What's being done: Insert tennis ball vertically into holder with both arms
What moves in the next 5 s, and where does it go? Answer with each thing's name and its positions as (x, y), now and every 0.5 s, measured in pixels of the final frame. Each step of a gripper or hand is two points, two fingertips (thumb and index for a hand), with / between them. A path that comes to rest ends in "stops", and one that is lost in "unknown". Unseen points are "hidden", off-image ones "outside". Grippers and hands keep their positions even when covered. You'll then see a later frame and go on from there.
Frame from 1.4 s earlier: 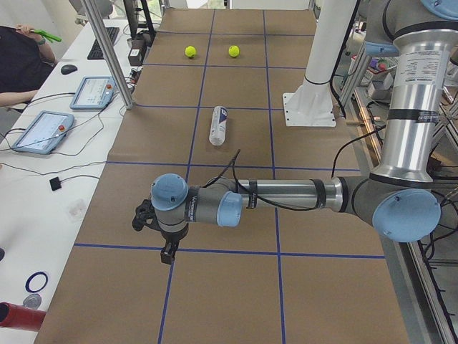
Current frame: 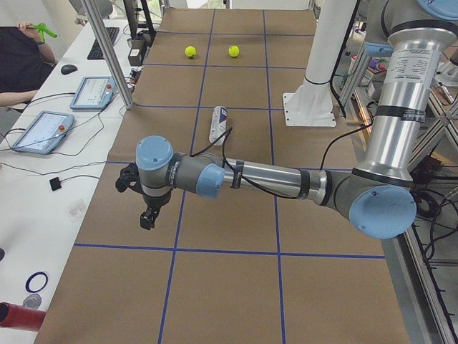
clear tennis ball can: (218, 125) (218, 125) (218, 125) (218, 125) (218, 125) (218, 125) (218, 125) (218, 125) (218, 125) (218, 124) (214, 115)
robot's left gripper: (153, 226)/(166, 203) (151, 162)/(168, 146) (171, 118)/(188, 109) (199, 95)/(216, 91) (208, 96)/(225, 96) (213, 103)/(230, 105) (211, 106)/(227, 108) (213, 109)/(229, 111) (213, 109)/(229, 112) (213, 111)/(228, 114) (213, 107)/(225, 110)

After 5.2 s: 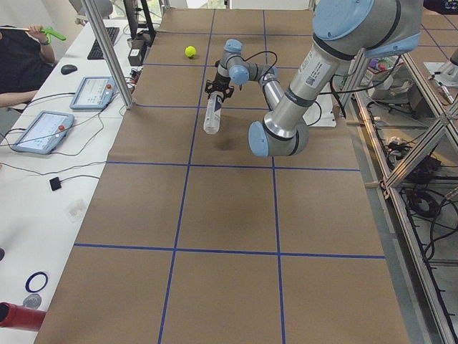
clear tennis ball can: (213, 113) (212, 93) (210, 73) (204, 69) (198, 65) (197, 73) (196, 81) (198, 86) (201, 88) (203, 91) (203, 92)
human hand on the left: (36, 28)/(41, 31) (34, 29)/(33, 29) (32, 30)/(24, 27) (38, 32)/(32, 27) (44, 34)/(41, 27) (56, 43)/(57, 37) (68, 52)/(75, 49) (73, 55)/(81, 52) stops
robot's left gripper: (209, 99)/(222, 102) (206, 77)/(218, 78) (201, 54)/(212, 52) (192, 39)/(203, 34) (188, 50)/(197, 43) (186, 61)/(195, 53) (186, 69)/(195, 61) (190, 74)/(198, 66) (194, 78)/(203, 69) (195, 81)/(203, 72) (196, 83)/(204, 75)

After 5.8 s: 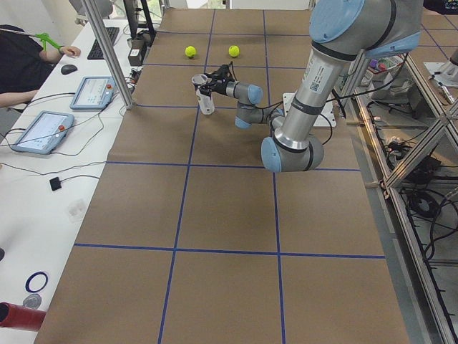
green reacher tool: (32, 35) (33, 37) (34, 39) (34, 40) (33, 40) (33, 40) (32, 38) (32, 37) (31, 34) (30, 29) (28, 24)
human hand on the left: (74, 55)/(81, 52) (74, 55)/(81, 52) (74, 55)/(81, 52) (74, 55)/(81, 52) (74, 55)/(81, 52) (73, 51)/(80, 50) (67, 41)/(71, 42) (44, 32)/(41, 29) (34, 27)/(30, 23) (35, 27)/(34, 24) (36, 27)/(39, 25)
robot's left gripper: (196, 84)/(204, 75) (196, 85)/(206, 75) (197, 78)/(207, 67) (193, 62)/(205, 52) (196, 85)/(209, 74) (205, 111)/(216, 100) (210, 114)/(220, 103) stops
robot's right gripper: (225, 6)/(226, 2) (225, 6)/(226, 2) (225, 6)/(226, 2) (224, 5)/(225, 1) (221, 4)/outside (225, 7)/(225, 3) (220, 17)/(222, 13) (222, 33)/(223, 29) (228, 46)/(228, 40) (232, 50)/(231, 43) (234, 54)/(233, 46)

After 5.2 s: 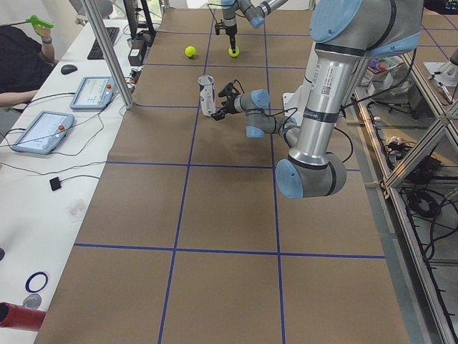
yellow tennis ball: (234, 51) (230, 48) (226, 44) (221, 42) (217, 40) (214, 39) (212, 38) (212, 39) (211, 40) (208, 46) (204, 54)
green reacher tool: (28, 22) (27, 21) (26, 20) (25, 19) (25, 19) (25, 19) (25, 19) (27, 21) (29, 23) (30, 27) (30, 31)
human hand on the left: (37, 27)/(41, 26) (50, 38)/(56, 37) (64, 49)/(71, 47) (72, 56)/(80, 54) stops
robot's left gripper: (212, 116)/(222, 105) (212, 116)/(222, 105) (213, 117)/(222, 106) (211, 114)/(220, 104) (210, 110)/(219, 100) (210, 108)/(219, 98) (209, 107)/(218, 97) (207, 104)/(216, 95) (205, 104)/(214, 95) stops
robot's right gripper: (235, 55)/(234, 47) (235, 55)/(234, 50) (229, 48)/(228, 44) (222, 45)/(222, 42) (217, 44)/(217, 41) (216, 43)/(216, 40) (213, 41)/(213, 40) (212, 40)/(213, 39) (212, 42)/(213, 41) (210, 47)/(211, 46) (207, 57)/(208, 56)

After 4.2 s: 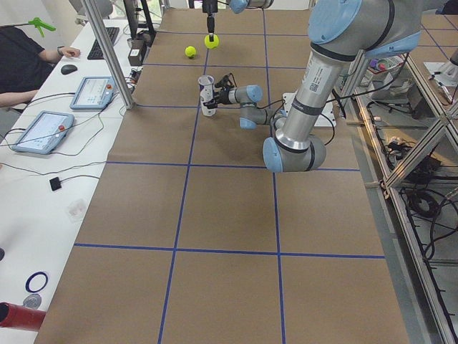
yellow tennis ball: (211, 41) (207, 49) (203, 56) (201, 63) (202, 68) (203, 75) (204, 82) (205, 90) (205, 97) (205, 105) (205, 105)
green reacher tool: (30, 24) (30, 28) (30, 33) (29, 37) (28, 38) (28, 42) (27, 48) stops
robot's right gripper: (212, 44)/(212, 43) (209, 50)/(210, 49) (204, 60)/(206, 58) (200, 67)/(201, 64) (202, 72)/(203, 69) (202, 72)/(204, 69) (203, 71)/(205, 68) (202, 70)/(204, 65) (195, 63)/(198, 59) (182, 48)/(183, 42) (179, 44)/(177, 37)

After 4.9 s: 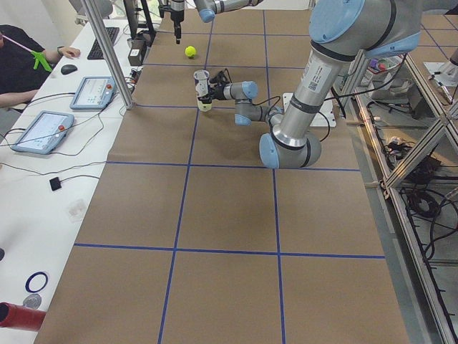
yellow tennis ball: (190, 52) (190, 52) (190, 52) (190, 52) (190, 51) (190, 51) (187, 50) (181, 48) (174, 46) (183, 52) (193, 59)
human hand on the right: outside outside outside (432, 40)/(437, 44) outside outside outside outside (447, 37)/(453, 40) (447, 29)/(454, 31) (447, 21)/(454, 22)
robot's right gripper: (179, 45)/(177, 38) (180, 43)/(177, 36) (183, 44)/(180, 36) (187, 49)/(184, 41) (192, 54)/(189, 46) (194, 55)/(191, 47) (192, 55)/(190, 49) (183, 49)/(182, 44) (177, 49)/(176, 45) (182, 56)/(182, 53) (194, 60)/(194, 58)

